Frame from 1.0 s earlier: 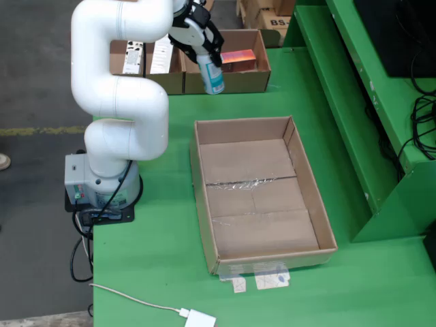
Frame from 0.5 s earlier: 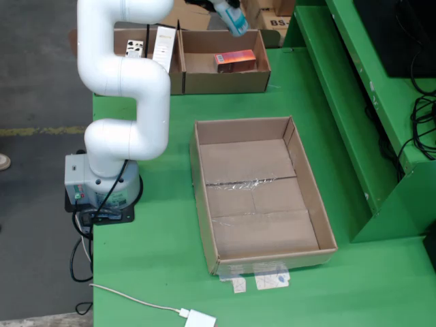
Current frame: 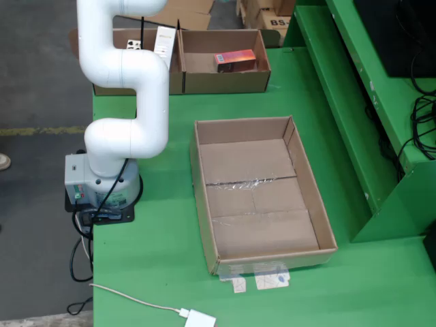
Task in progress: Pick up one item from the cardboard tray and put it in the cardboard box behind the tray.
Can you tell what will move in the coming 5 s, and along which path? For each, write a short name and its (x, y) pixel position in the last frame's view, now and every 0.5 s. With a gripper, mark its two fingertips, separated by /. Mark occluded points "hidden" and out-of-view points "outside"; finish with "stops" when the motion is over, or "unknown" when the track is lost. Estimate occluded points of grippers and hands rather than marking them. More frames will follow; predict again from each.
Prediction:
white and teal bottle: hidden hidden (226, 0) (227, 19) (241, 25) (241, 27) (237, 28) (235, 32) (235, 41) (236, 48) (236, 48)
black two-finger gripper: outside outside outside (232, 14)/(216, 15) (246, 21)/(230, 21) (246, 22)/(229, 23) (242, 22)/(226, 24) (240, 26)/(224, 28) (241, 35)/(225, 37) (241, 42)/(225, 44) (242, 42)/(225, 44)

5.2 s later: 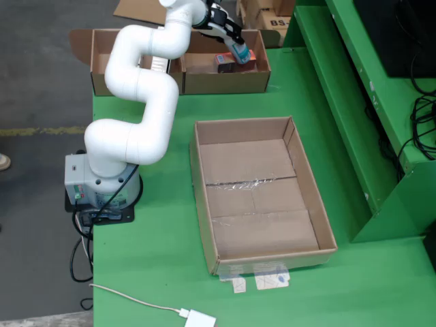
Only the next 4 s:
white and teal bottle: (236, 48) (236, 48) hidden hidden (227, 70) stops
black two-finger gripper: (242, 42)/(225, 44) (242, 42)/(225, 44) (247, 42)/(217, 41) (250, 42)/(211, 40) (250, 42)/(211, 40) (250, 42)/(211, 40) (250, 42)/(211, 40) (265, 29)/(224, 29) (277, 3)/(233, 7)

